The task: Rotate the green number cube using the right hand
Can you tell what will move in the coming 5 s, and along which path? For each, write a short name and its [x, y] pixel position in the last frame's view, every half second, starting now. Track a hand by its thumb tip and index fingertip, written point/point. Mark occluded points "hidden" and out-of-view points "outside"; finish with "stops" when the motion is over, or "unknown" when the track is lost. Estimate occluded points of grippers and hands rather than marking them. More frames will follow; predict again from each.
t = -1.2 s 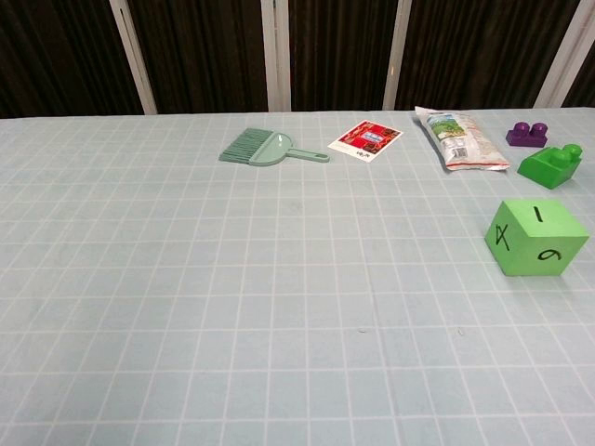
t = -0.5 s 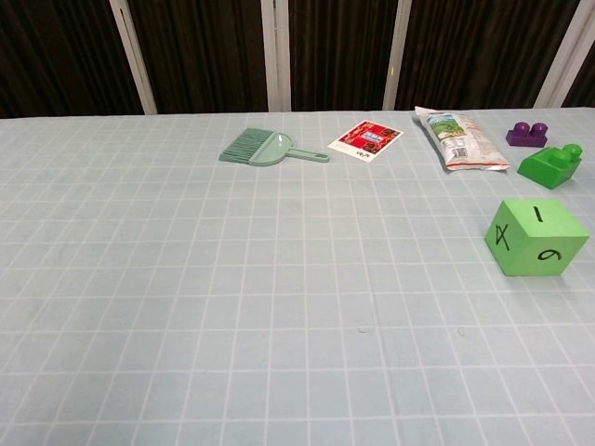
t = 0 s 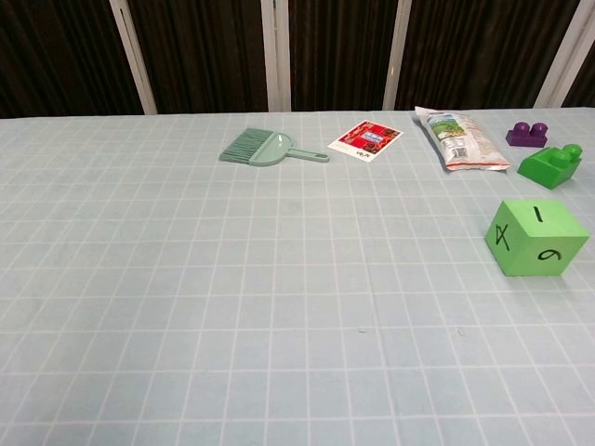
green number cube: [535, 237] [535, 237] [535, 237] [535, 237] [523, 237] [507, 236] [488, 232] [484, 232] [496, 240] [484, 239] [476, 238]
right robot hand: outside outside outside outside [593, 204]/[544, 204] [592, 206]/[527, 201] [582, 202]/[497, 195] [584, 198]/[493, 194] [592, 197]/[517, 204] [587, 193]/[497, 203] [589, 180]/[485, 199]

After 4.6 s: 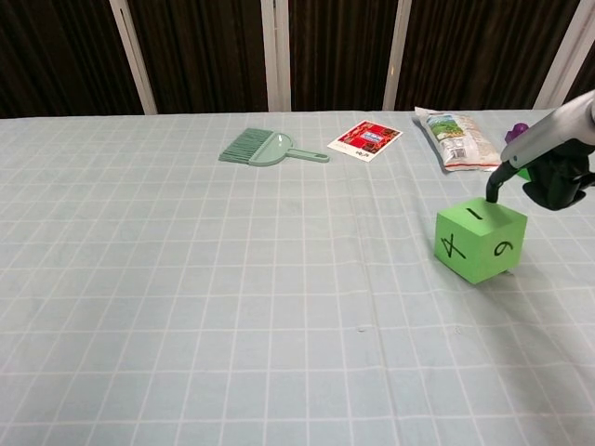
green number cube: [480, 239] [475, 238] [472, 237] [471, 238] [469, 253] [481, 274] [495, 294] [498, 298] stops
right robot hand: [586, 192]/[491, 202] [590, 177]/[483, 198] [589, 167]/[472, 189] [581, 177]/[468, 198] [567, 190]/[451, 214] [572, 213]/[451, 243] [580, 246]/[456, 289] [561, 254]/[431, 301] [528, 165]/[457, 136] [507, 98]/[482, 11] outside

